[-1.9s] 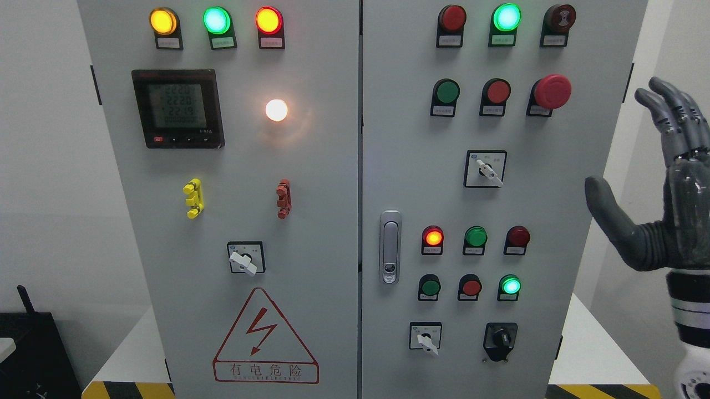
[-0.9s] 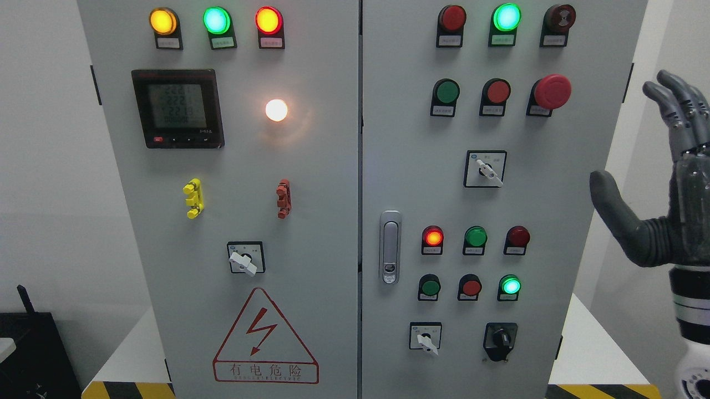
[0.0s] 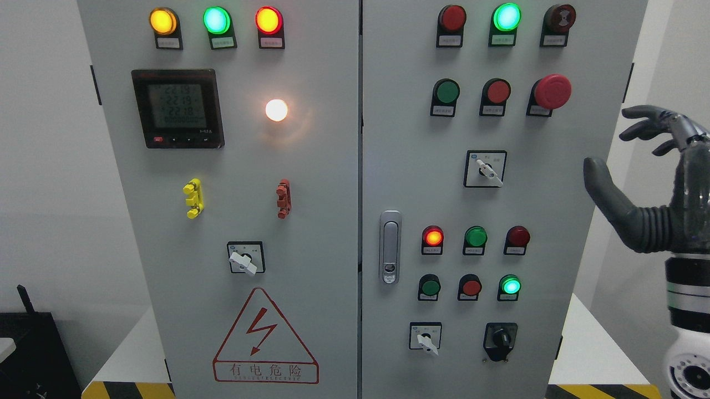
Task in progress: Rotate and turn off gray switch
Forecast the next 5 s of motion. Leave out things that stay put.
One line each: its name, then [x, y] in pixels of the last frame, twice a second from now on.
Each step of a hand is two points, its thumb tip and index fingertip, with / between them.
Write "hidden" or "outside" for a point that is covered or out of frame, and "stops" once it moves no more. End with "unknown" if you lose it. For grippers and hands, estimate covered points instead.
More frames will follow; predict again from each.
five-fingered robot hand: [592, 162]/[623, 112] [571, 164]/[594, 135] [531, 177]/[558, 158] [514, 182]/[543, 167] [500, 179]/[528, 173] [488, 171]/[516, 173] [482, 173]/[509, 174] [477, 177]/[504, 176] stops

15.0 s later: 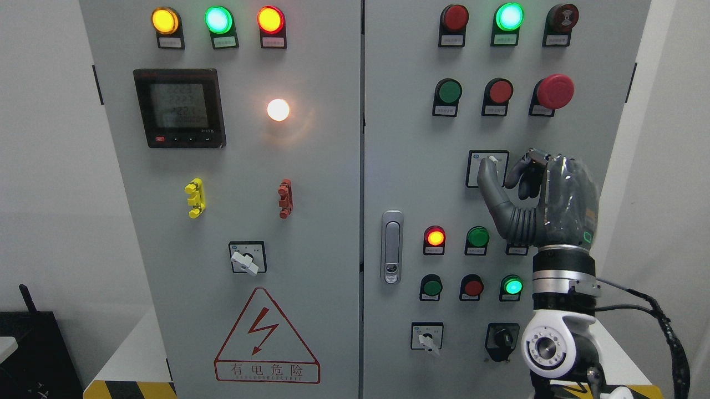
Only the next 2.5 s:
five-fingered robot hand: [487, 160]/[506, 186] [491, 172]/[511, 176] [500, 205]/[516, 169] [502, 226]/[529, 170] [505, 247]/[541, 171] [506, 259]/[549, 172]

